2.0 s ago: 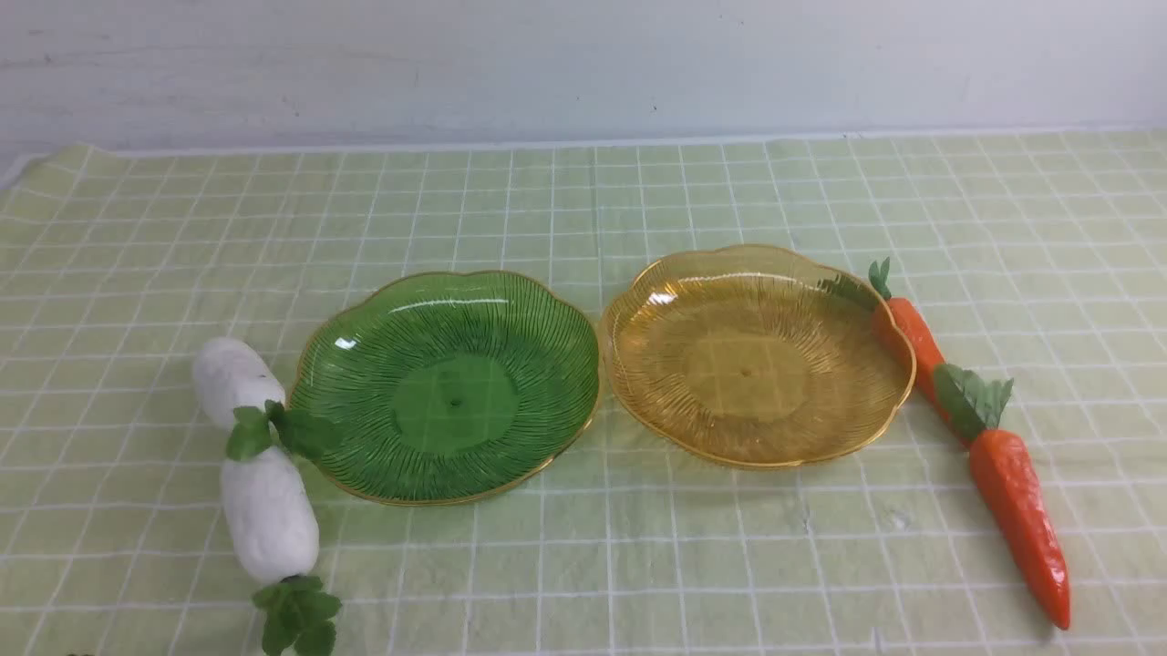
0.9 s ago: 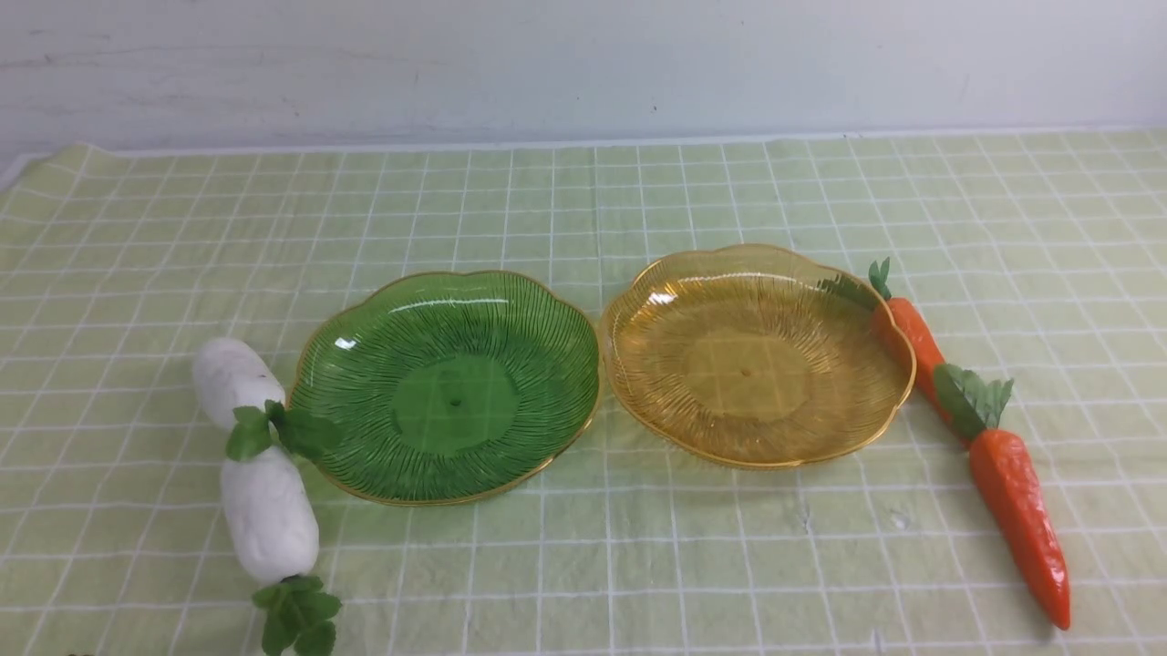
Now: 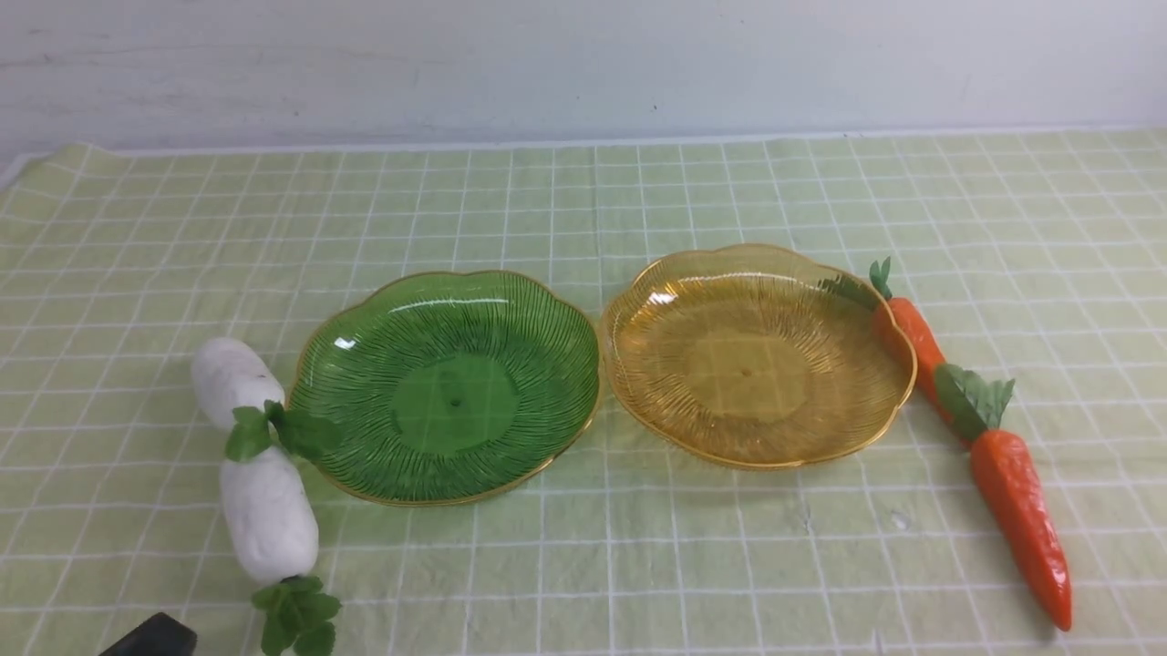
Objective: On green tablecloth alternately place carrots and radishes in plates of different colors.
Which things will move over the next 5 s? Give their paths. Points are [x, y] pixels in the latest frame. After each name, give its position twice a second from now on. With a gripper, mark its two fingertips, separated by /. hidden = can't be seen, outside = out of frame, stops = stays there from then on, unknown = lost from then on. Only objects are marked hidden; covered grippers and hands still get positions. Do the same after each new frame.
thick orange carrot: [1010, 496] [1010, 496] [1010, 496] [986, 453] [927, 345] [870, 294] [816, 328] [780, 350] stops
robot's left gripper: [165, 633]/[165, 633] outside outside/[305, 648] [270, 654]/[312, 638] [256, 651]/[299, 638] [256, 643]/[298, 629] stops
robot's right gripper: outside outside [1057, 499]/[1091, 502] [1007, 545]/[1071, 548] [1027, 415]/[1063, 420] [836, 336]/[864, 333] [788, 352]/[850, 349] [859, 279]/[913, 256] [1134, 290]/[1135, 290] [1094, 387]/[1095, 387] [1009, 424]/[1058, 427]

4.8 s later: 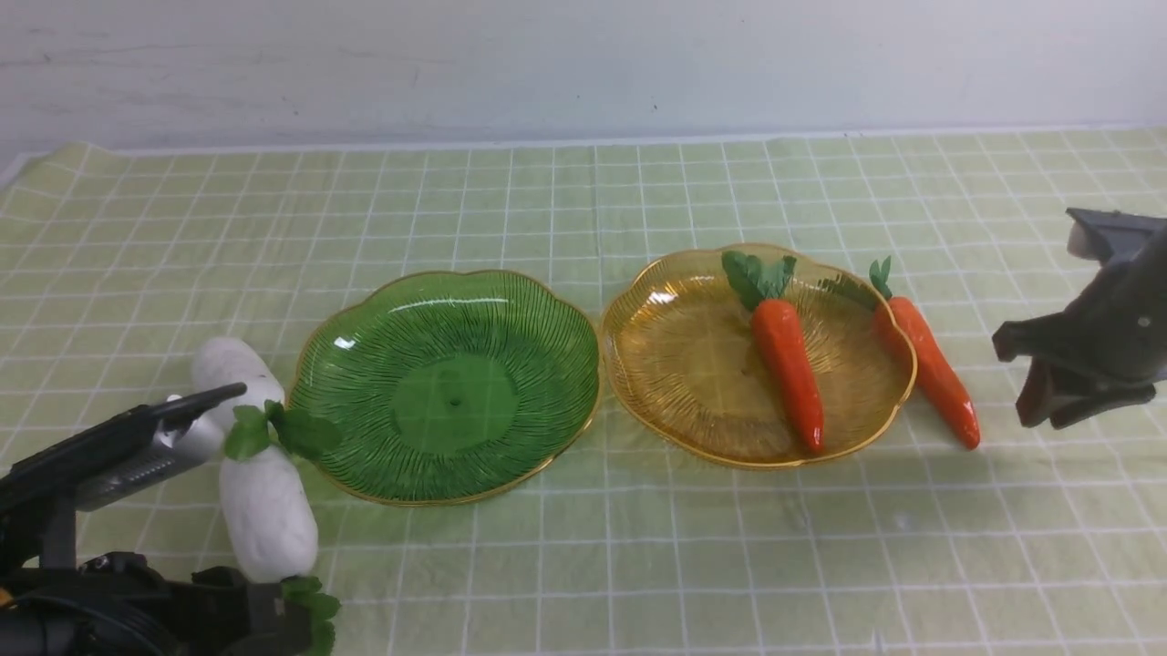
slim orange carrot: [923, 357] [921, 357] [918, 356] [915, 355] [942, 315] [957, 232] [782, 236] [734, 308] [706, 361] stops
white radish with leaves: [275, 541] [275, 541] [275, 541] [275, 541] [275, 541] [275, 541] [275, 541] [275, 541] [275, 541] [275, 541] [245, 552]
robot's left gripper: [255, 643]/[299, 628] [255, 643]/[299, 628] [255, 643]/[299, 628] [254, 637]/[298, 623] [254, 637]/[298, 623] [254, 638]/[298, 624] [254, 638]/[298, 624] [254, 638]/[298, 623] [161, 556]/[220, 546] [196, 537]/[279, 518] [218, 562]/[287, 546]
robot's right gripper: [1028, 416]/[1053, 418] [987, 441]/[1044, 447] [977, 411]/[1033, 419] [915, 437]/[970, 430] [951, 435]/[973, 429] [1008, 323]/[1035, 320] [801, 339]/[823, 335] [777, 387]/[846, 373] [863, 366]/[873, 364] [1013, 544]/[1014, 543] [1017, 561]/[1017, 561]

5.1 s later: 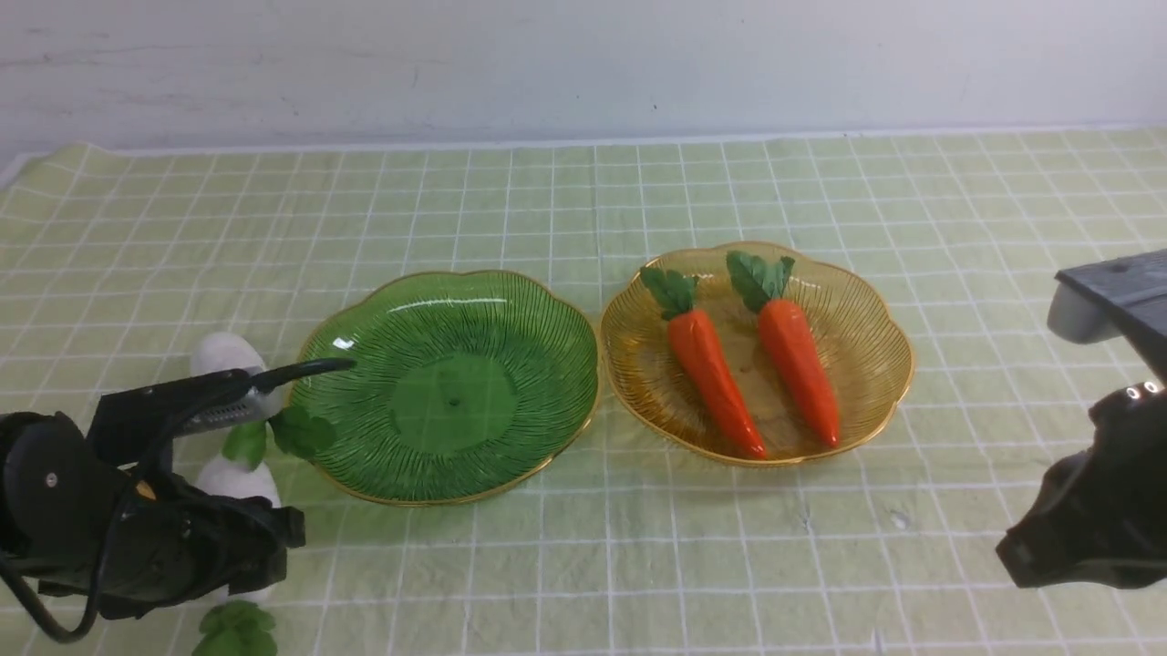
white radish with leaves: [239, 554] [177, 454] [358, 363] [429, 381] [417, 390] [410, 395] stops
white radish with leaves: [248, 395] [244, 403] [255, 411] [261, 412] [261, 412] [247, 413] [237, 372] [314, 328] [466, 374] [495, 383] [502, 385]
robot's left gripper: [211, 576]/[278, 562] [135, 470]/[215, 455] [331, 374]/[396, 359] [242, 285]/[324, 256] [183, 324]/[254, 291] [228, 377]/[290, 339] [107, 273]/[168, 257] [375, 265]/[426, 249] [419, 287]/[481, 268] [449, 282]/[450, 282] [449, 285]/[449, 285]
robot's right gripper: [1017, 561]/[1017, 561] [1010, 545]/[1010, 545] [1004, 531]/[1004, 531] [1003, 530]/[1003, 530] [1000, 523]/[1000, 523] [998, 517]/[998, 517] [997, 517]/[997, 517] [990, 518]/[990, 518] outside outside outside

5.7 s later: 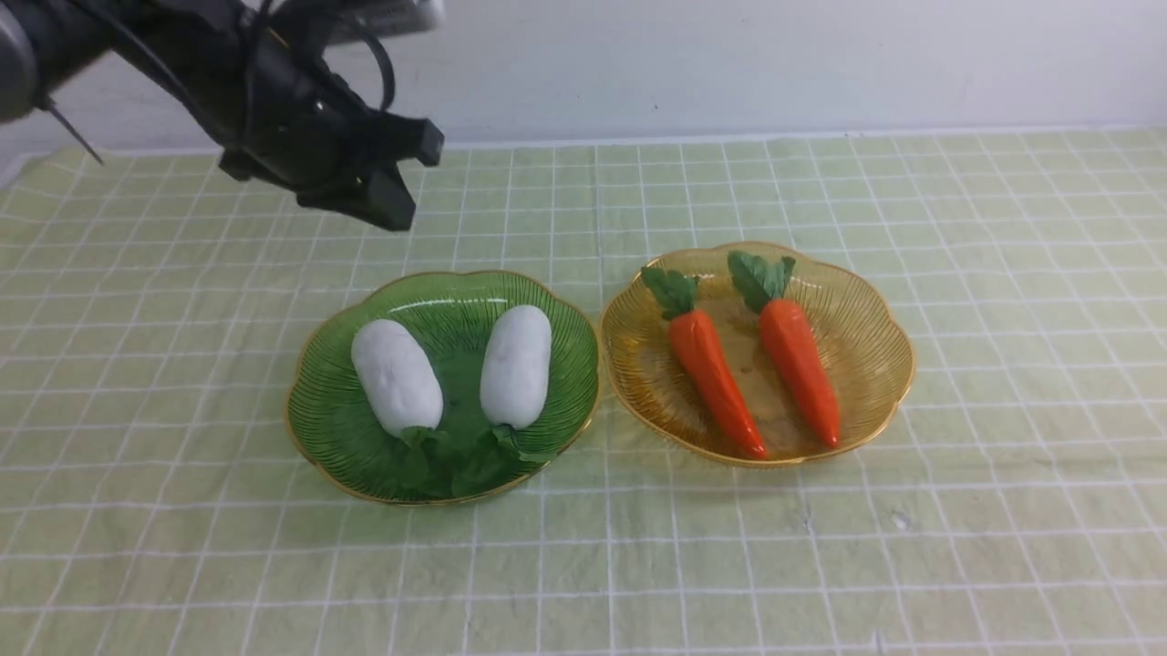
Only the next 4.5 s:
robot's left gripper: [407, 216]/[407, 216] [354, 160]/[354, 160] [311, 94]/[311, 94] [228, 164]/[228, 164] [98, 377]/[98, 377] outside [39, 524]/[39, 524] [113, 594]/[113, 594] outside outside

